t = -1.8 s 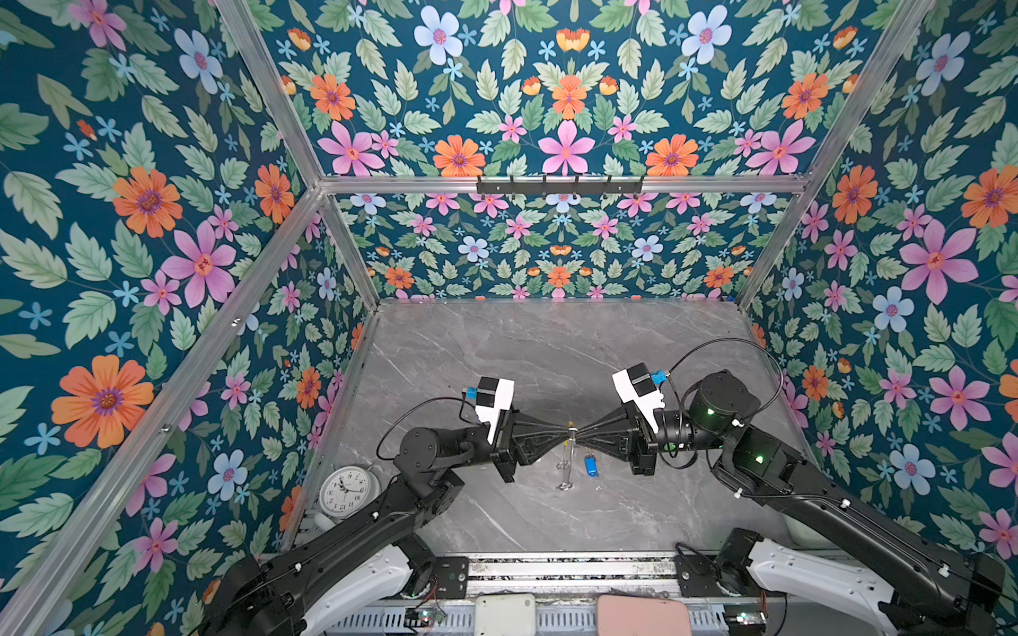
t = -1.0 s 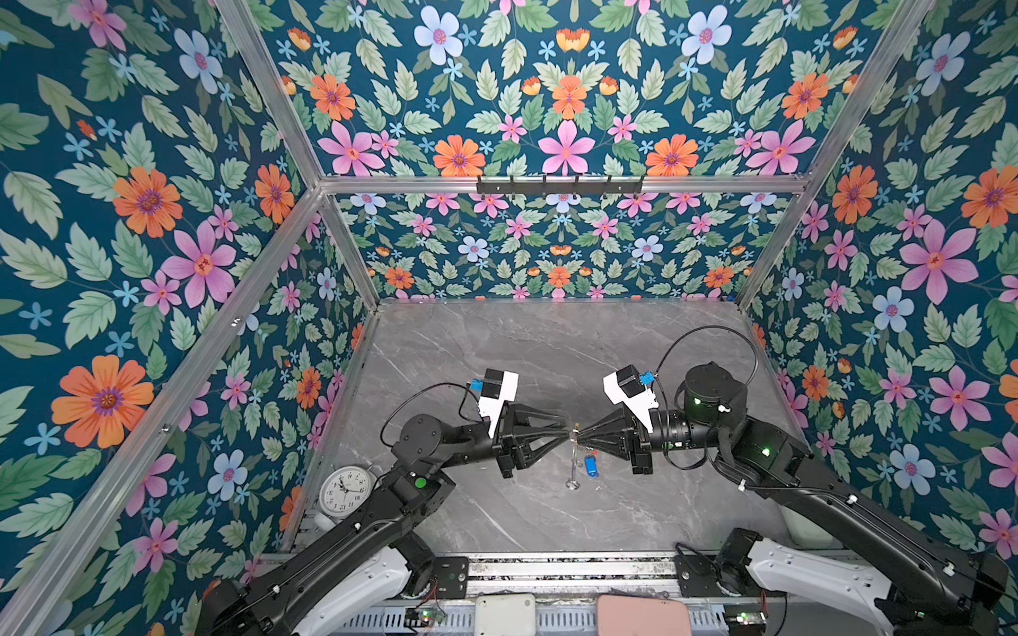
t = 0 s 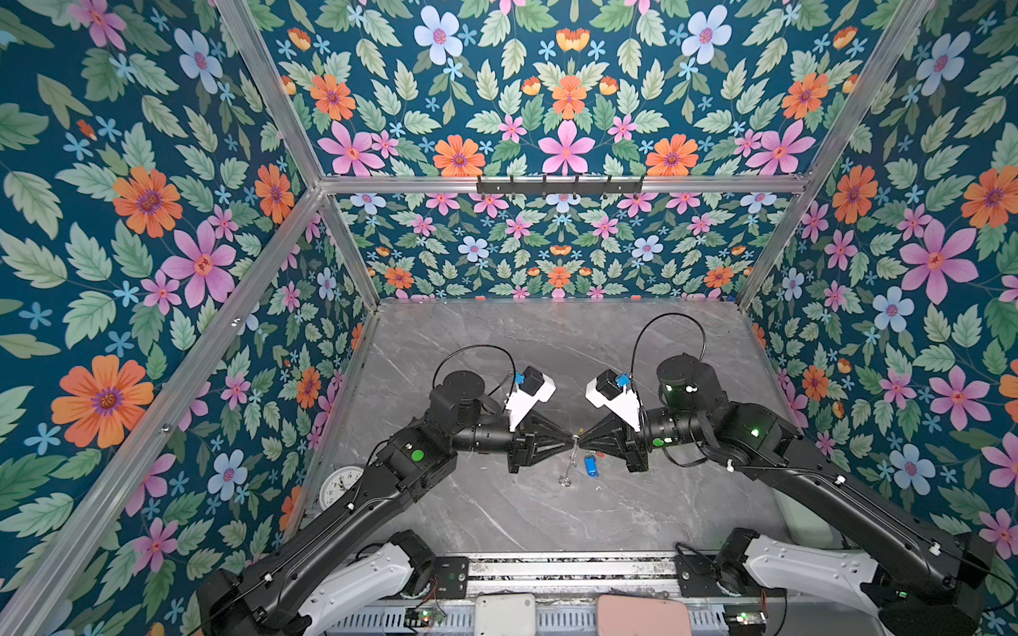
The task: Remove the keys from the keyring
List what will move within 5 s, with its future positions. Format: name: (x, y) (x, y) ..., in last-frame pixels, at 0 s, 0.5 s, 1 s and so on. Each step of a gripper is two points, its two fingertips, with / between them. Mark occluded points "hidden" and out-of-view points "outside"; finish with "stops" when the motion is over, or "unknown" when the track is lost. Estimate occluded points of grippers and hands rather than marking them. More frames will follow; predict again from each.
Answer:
robot's right gripper: (579, 443)/(579, 443) (577, 445)/(577, 444) (576, 443)/(576, 442) (578, 441)/(581, 424) (583, 446)/(587, 422) (576, 446)/(576, 436) (575, 445)/(575, 442) (585, 446)/(587, 426) (578, 445)/(579, 428) (575, 439)/(575, 435) (577, 439)/(577, 439)

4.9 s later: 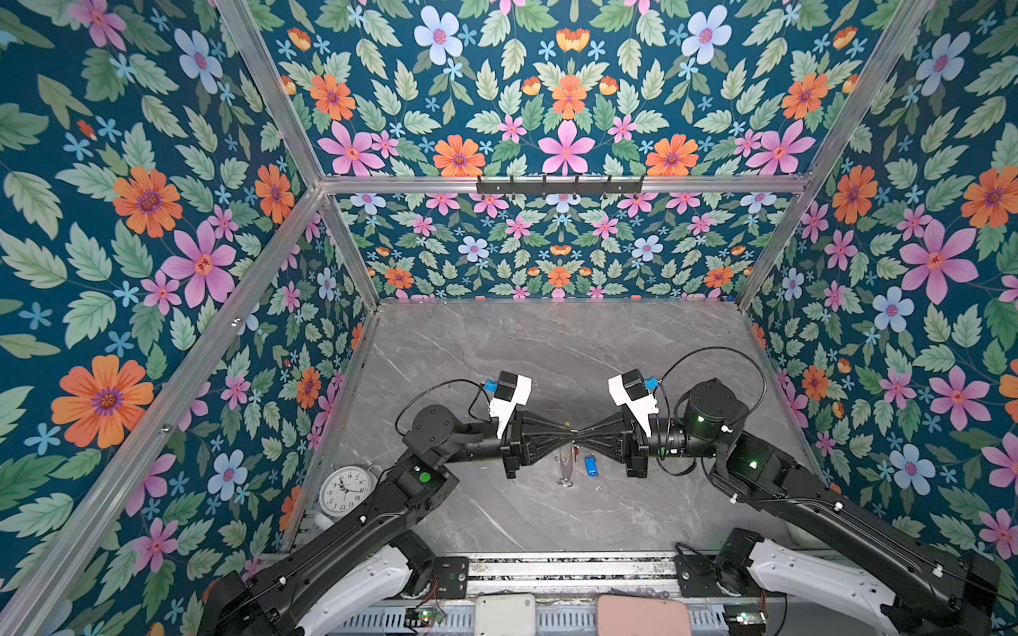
robot's left gripper: (573, 432)/(573, 435) (571, 430)/(573, 440) (578, 438)/(578, 443) (579, 440)/(580, 443) (580, 441)/(580, 441) (577, 440)/(577, 440) (571, 432)/(571, 432) (567, 420)/(567, 420) stops
robot's right gripper: (575, 438)/(575, 437) (583, 444)/(584, 443) (583, 444)/(583, 444) (582, 442)/(582, 441) (581, 443)/(581, 442) (585, 445)/(588, 426) (585, 444)/(590, 421) (574, 444)/(576, 426) (573, 435)/(573, 433) (568, 438)/(568, 437) (586, 445)/(589, 424)

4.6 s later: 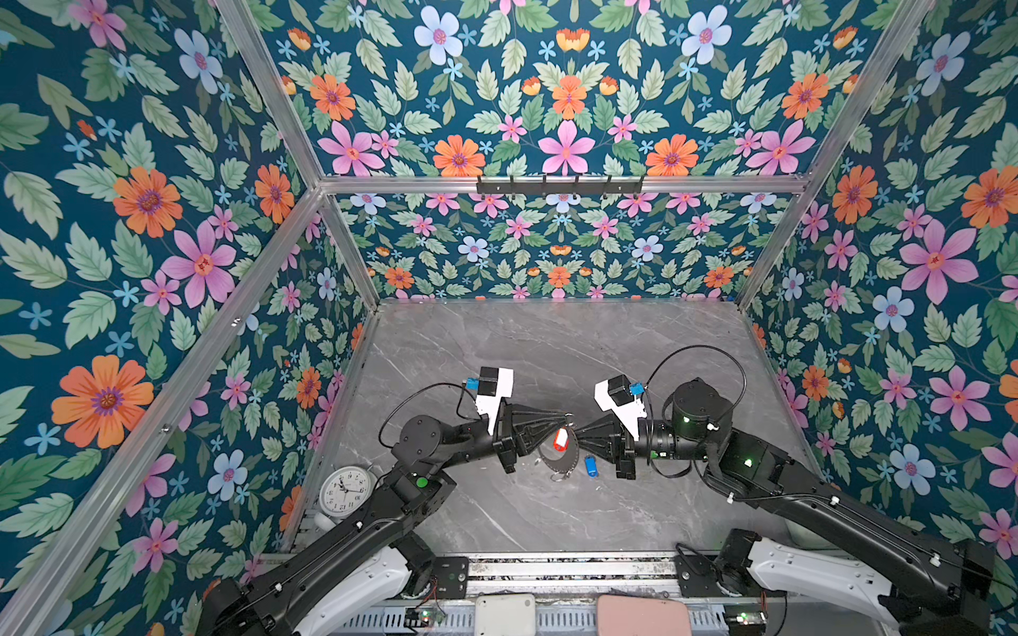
key with red tag: (560, 440) (571, 442) (572, 443) (573, 444) (571, 447) (570, 448) (571, 448) (576, 449) stops
robot's left gripper: (565, 417)/(565, 417) (565, 422)/(565, 422) (567, 430)/(567, 430) (566, 430)/(566, 430) (567, 434)/(567, 434) (568, 433)/(568, 433) (568, 433)/(568, 433) (563, 426)/(565, 439) (573, 429)/(576, 440) (577, 436)/(579, 441) (577, 439)/(577, 439)
robot's right gripper: (568, 439)/(568, 439) (588, 442)/(592, 419) (572, 439)/(572, 425) (569, 439)/(570, 432) (577, 440)/(577, 429) (574, 439)/(573, 436) stops

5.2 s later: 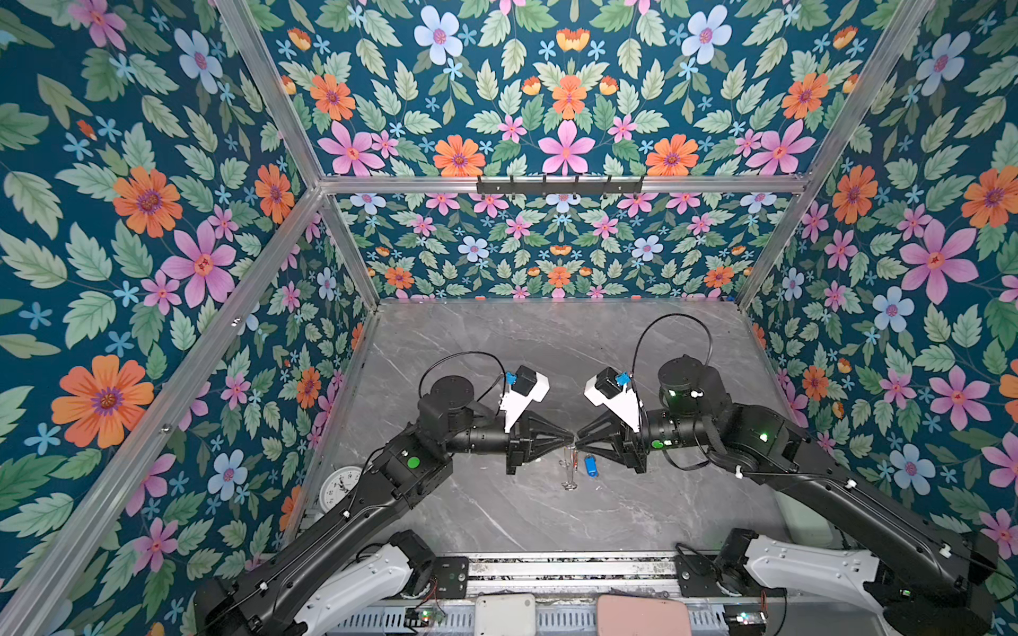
large metal keyring: (568, 464) (565, 463) (563, 454) (563, 452) (554, 452) (544, 450) (546, 451) (552, 453) (561, 454) (570, 454) (575, 455)
key with red tag: (574, 456) (566, 453) (566, 446) (561, 442) (558, 443) (555, 444) (558, 441) (562, 439) (567, 441) (572, 442) (576, 445)
robot's left gripper: (574, 440)/(574, 440) (565, 436)/(565, 436) (564, 427)/(564, 427) (564, 423)/(564, 423) (564, 422)/(564, 422) (565, 422)/(565, 422) (564, 421)/(564, 421) (563, 423)/(563, 423) stops
robot's right gripper: (577, 445)/(579, 436) (582, 446)/(587, 423) (572, 444)/(574, 427) (570, 441)/(571, 431) (568, 438)/(568, 437) (564, 439)/(564, 438) (573, 445)/(574, 432) (569, 435)/(573, 414) (565, 431)/(566, 428) (568, 432)/(568, 431) (578, 431)/(578, 430)

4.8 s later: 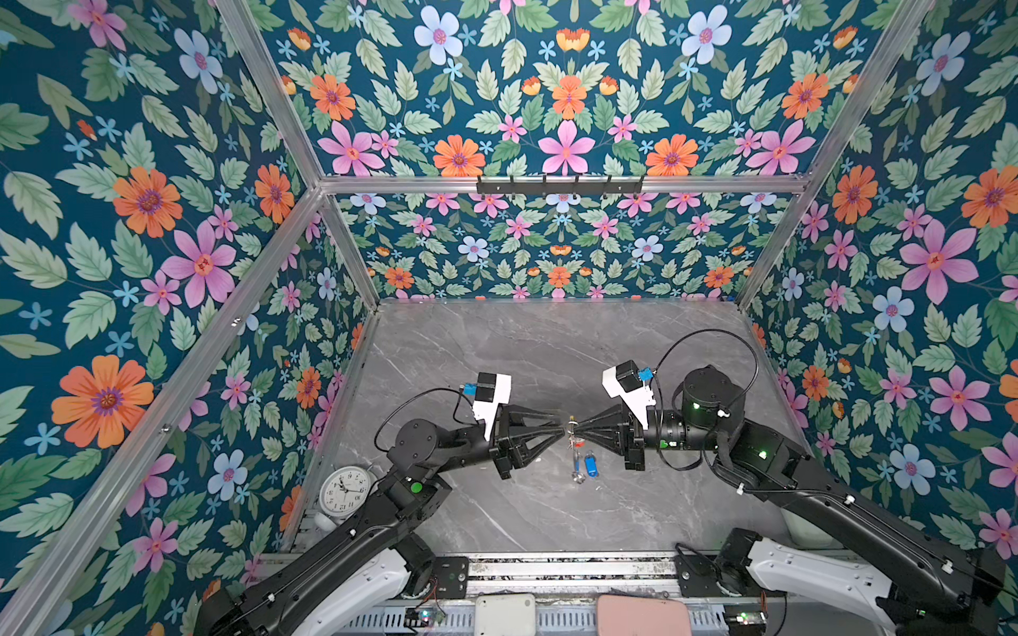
key with yellow tag: (571, 425) (575, 427) (578, 430) (578, 432) (573, 432) (566, 425) (565, 423) (565, 423) (566, 432) (562, 445) (555, 444)
robot's left gripper: (562, 419)/(563, 430) (572, 422)/(575, 432) (577, 433)/(578, 440) (577, 437)/(578, 438) (570, 433)/(570, 433) (563, 424)/(563, 424) stops
robot's right gripper: (575, 430)/(575, 429) (581, 436)/(581, 436) (580, 440)/(580, 439) (580, 442)/(580, 441) (579, 439)/(583, 423) (580, 442)/(584, 419) (570, 445)/(571, 430) (569, 441)/(569, 440) (565, 445)/(565, 444) (571, 446)/(573, 423) (581, 427)/(585, 406)

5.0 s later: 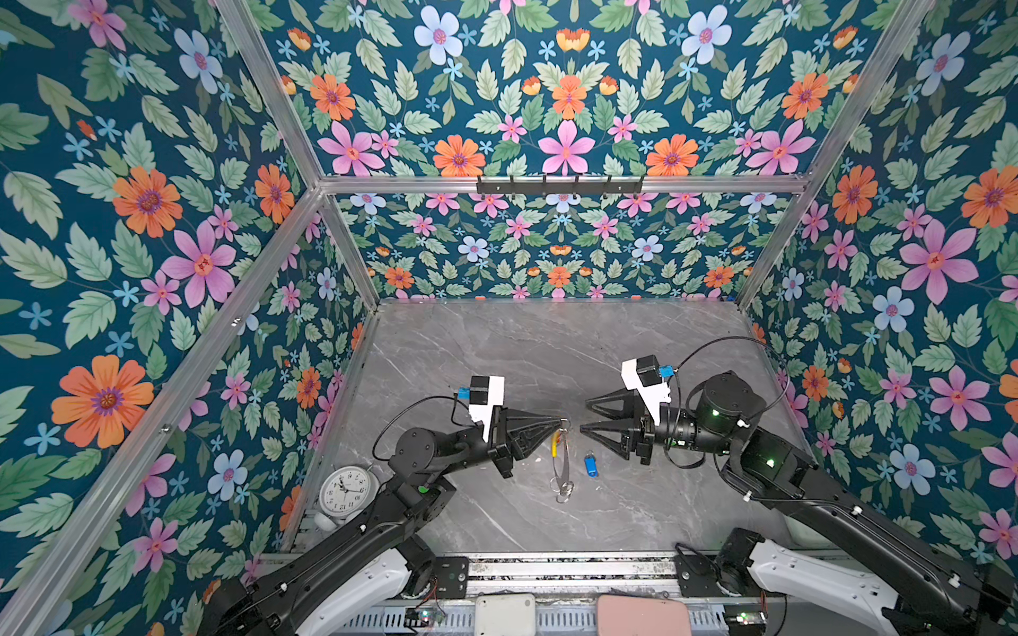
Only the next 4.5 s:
key with red tag: (558, 440) (561, 440) (562, 438) (569, 442) (581, 448) (580, 448) (575, 448) (572, 447) stops
key with yellow tag: (555, 444) (558, 441) (561, 437) (569, 439) (579, 446) (578, 447) (574, 445) (573, 434) stops
robot's left gripper: (560, 421)/(560, 421) (560, 420)/(560, 420) (560, 419)/(560, 419) (562, 411)/(564, 423) (572, 421)/(575, 432) (575, 431)/(576, 436) (576, 434)/(576, 434) (572, 435)/(572, 435) stops
robot's right gripper: (581, 427)/(585, 406) (570, 428)/(570, 415) (566, 424)/(566, 422) (573, 428)/(573, 427) (578, 435)/(578, 435) (578, 435)/(579, 435) (577, 435)/(577, 434) (580, 439)/(582, 423) (578, 445)/(581, 422) (567, 450)/(567, 444)

